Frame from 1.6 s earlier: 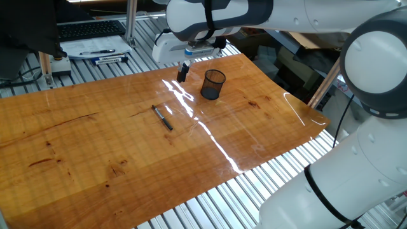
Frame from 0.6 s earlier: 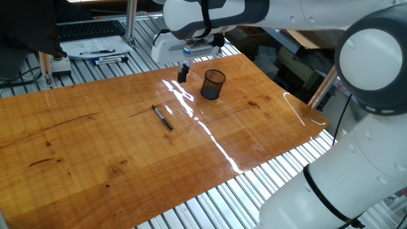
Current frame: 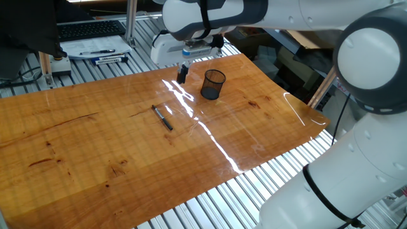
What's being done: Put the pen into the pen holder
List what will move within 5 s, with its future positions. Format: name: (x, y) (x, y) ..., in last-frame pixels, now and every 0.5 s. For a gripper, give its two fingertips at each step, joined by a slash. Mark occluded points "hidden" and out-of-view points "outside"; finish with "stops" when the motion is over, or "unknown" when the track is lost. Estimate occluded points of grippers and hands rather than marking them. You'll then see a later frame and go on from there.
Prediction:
gripper: (180, 83)/(180, 83) (177, 87)/(177, 87) (175, 94)/(175, 94) (175, 98)/(175, 98) (173, 107)/(173, 107) stops

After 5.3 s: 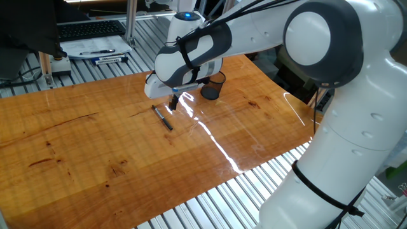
gripper: (172, 109)/(172, 109) (166, 113)/(166, 113) (168, 115)/(168, 115) (168, 117)/(168, 117) (168, 121)/(168, 121) (168, 122)/(168, 122) (168, 122)/(168, 122) (168, 122)/(168, 122) (168, 122)/(168, 122) (177, 119)/(158, 125) (177, 122)/(158, 129)

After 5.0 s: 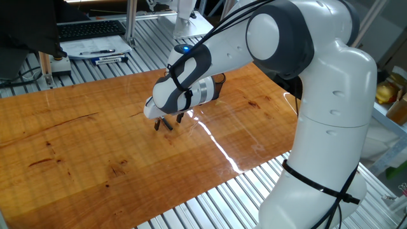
black and grey pen: (162, 118) (162, 118) (162, 118) (162, 118) (162, 118) (162, 118) (162, 118) (163, 117) (165, 114) (172, 108) (178, 98)
gripper: (177, 122)/(158, 129) (176, 122)/(158, 129) (176, 122)/(158, 130) (176, 122)/(158, 130) (176, 122)/(158, 130) (176, 122)/(158, 130) (176, 122)/(158, 130) (168, 125)/(167, 126) (171, 122)/(169, 123) (175, 116)/(174, 117) (182, 107)/(181, 107)

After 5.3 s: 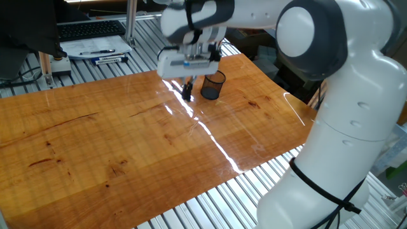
black and grey pen: (181, 92) (185, 88) (187, 87) (188, 85) (190, 84) (201, 81) (210, 76) (214, 71) (216, 69) stops
gripper: (187, 98)/(186, 99) (191, 94)/(189, 94) (192, 92)/(191, 92) (192, 91)/(190, 91) (192, 90)/(191, 90) (204, 87)/(203, 87) (212, 81)/(211, 81) (217, 76)/(216, 76) stops

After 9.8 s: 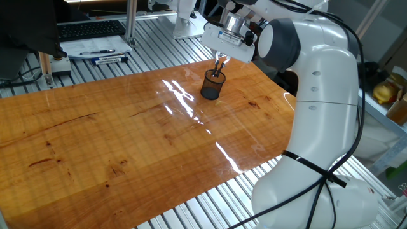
black and grey pen: (216, 69) (216, 69) (214, 71) (212, 79) (204, 116) stops
gripper: (216, 77)/(214, 76) (216, 77)/(214, 76) (216, 77)/(214, 76) (216, 77)/(214, 76) (216, 77)/(214, 76) (225, 80)/(205, 72) (225, 81)/(205, 74) (225, 84)/(204, 79) (226, 86)/(204, 82) (224, 91)/(203, 87) (224, 92)/(203, 88)

